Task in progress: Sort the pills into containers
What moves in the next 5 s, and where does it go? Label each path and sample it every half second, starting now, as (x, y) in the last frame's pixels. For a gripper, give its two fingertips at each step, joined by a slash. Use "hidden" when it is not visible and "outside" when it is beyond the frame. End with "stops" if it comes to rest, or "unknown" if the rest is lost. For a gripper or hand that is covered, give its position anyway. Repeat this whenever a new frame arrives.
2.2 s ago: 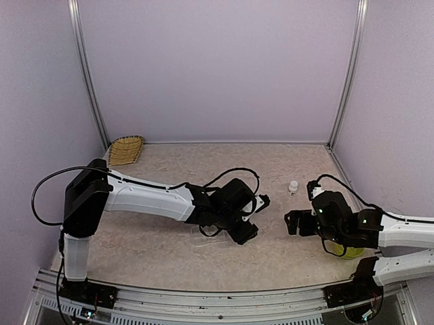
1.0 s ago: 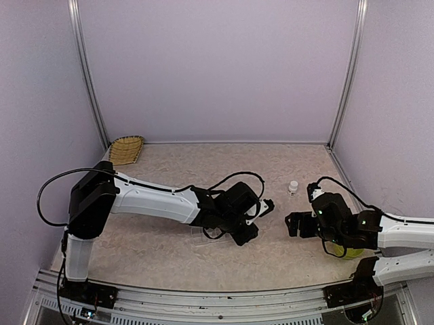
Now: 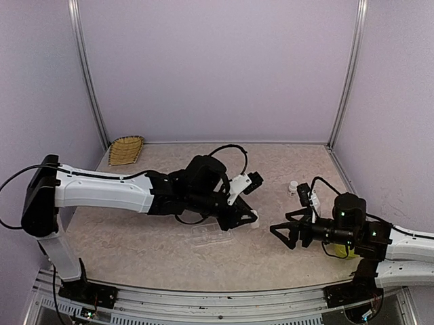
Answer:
white pill bottle: (254, 219) (257, 232) (257, 234) (257, 235) (256, 236) (256, 236) (255, 236) (255, 232) (255, 222) (249, 216) (246, 215)
white bottle cap: (254, 213) (254, 225) (253, 226) (253, 228) (252, 229) (252, 230) (251, 229) (250, 225) (252, 215) (246, 211) (243, 209)
robot's left gripper: (252, 214)/(255, 219) (255, 224)/(255, 231) (256, 226)/(255, 234) (255, 228)/(254, 236) (254, 229)/(253, 237) (253, 229)/(253, 237) (252, 228)/(252, 236) (251, 225)/(251, 232) (243, 201)/(253, 217) (246, 197)/(254, 217) (253, 207)/(256, 229)
robot's right gripper: (271, 228)/(286, 216) (265, 243)/(266, 225) (263, 242)/(257, 225) (255, 243)/(251, 234) (255, 245)/(250, 234) (255, 245)/(250, 233) (255, 246)/(250, 234) (253, 242)/(251, 235) (254, 226)/(256, 219) (245, 226)/(247, 220) (243, 221)/(245, 216)

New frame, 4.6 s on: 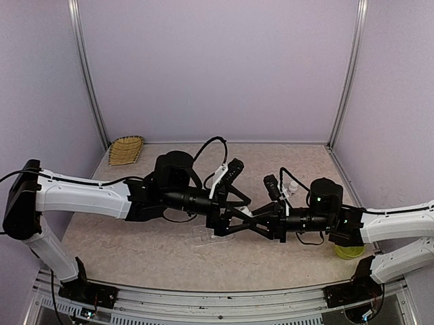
white pill bottle: (247, 215) (246, 214) (245, 215) (250, 211) (256, 207) (253, 213) (243, 221) (242, 218) (242, 218) (245, 214) (249, 215)
white bottle cap: (243, 210) (243, 209) (241, 209) (247, 205) (253, 201) (249, 207) (238, 216) (237, 214) (237, 213) (241, 209) (245, 210)
robot's left gripper: (250, 203)/(256, 224) (253, 206)/(257, 229) (250, 207)/(255, 231) (248, 206)/(253, 230) (244, 205)/(249, 231) (238, 193)/(244, 218) (252, 207)/(255, 234) (254, 205)/(256, 233) (253, 204)/(256, 231) (249, 205)/(253, 231) (245, 205)/(251, 230)
robot's right gripper: (244, 224)/(246, 218) (243, 221)/(245, 215) (242, 221)/(244, 216) (242, 219)/(244, 214) (250, 213)/(253, 208) (251, 219)/(254, 214) (236, 229)/(239, 223) (238, 227)/(240, 221) (238, 229)/(240, 223) (243, 221)/(246, 215) (250, 216)/(253, 210)

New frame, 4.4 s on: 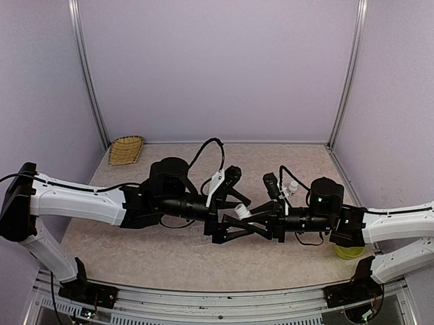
white pill bottle: (245, 214) (249, 215) (253, 215) (257, 215) (259, 218) (260, 219) (260, 220) (259, 219) (260, 215) (260, 216) (257, 223)
white bottle cap: (241, 209) (244, 210) (248, 211) (252, 212) (253, 215) (254, 217) (254, 217) (253, 216) (254, 212) (254, 213) (251, 219)
robot's left gripper: (250, 204)/(254, 231) (245, 205)/(251, 230) (241, 200)/(249, 224) (236, 194)/(245, 215) (245, 199)/(249, 218) (249, 206)/(251, 220) (251, 211)/(252, 219) (251, 211)/(252, 216) (254, 205)/(254, 206) (246, 200)/(253, 209) (245, 201)/(244, 224)
robot's right gripper: (242, 221)/(245, 215) (250, 215)/(253, 210) (249, 221)/(251, 216) (258, 220)/(259, 214) (259, 224)/(259, 217) (259, 225)/(259, 218) (259, 225)/(259, 218) (258, 224)/(259, 217) (261, 221)/(262, 214) (261, 220)/(263, 213) (259, 229)/(259, 222)

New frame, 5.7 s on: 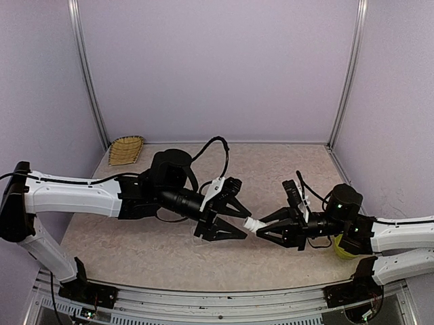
white pill bottle: (255, 226) (256, 225) (259, 221) (263, 216) (265, 214) (263, 212) (259, 216) (258, 217) (256, 221) (248, 229) (241, 232)
white bottle cap: (248, 223) (249, 222) (252, 218) (255, 210) (254, 204) hidden hidden hidden hidden hidden hidden
robot's left gripper: (250, 217)/(245, 236) (249, 220)/(247, 229) (251, 212)/(252, 219) (253, 209)/(255, 212) (250, 202)/(252, 202) (211, 193)/(216, 194) (174, 210)/(180, 210) (168, 221)/(174, 221) (165, 218)/(179, 220) (163, 212)/(184, 214) (165, 213)/(189, 216)
robot's right gripper: (257, 232)/(256, 226) (257, 232)/(256, 226) (260, 226)/(260, 219) (262, 222)/(263, 214) (265, 218)/(267, 210) (261, 217)/(263, 210) (256, 221)/(258, 214) (256, 221)/(258, 214) (254, 227)/(256, 220) (245, 234)/(248, 228) (238, 236)/(240, 231)

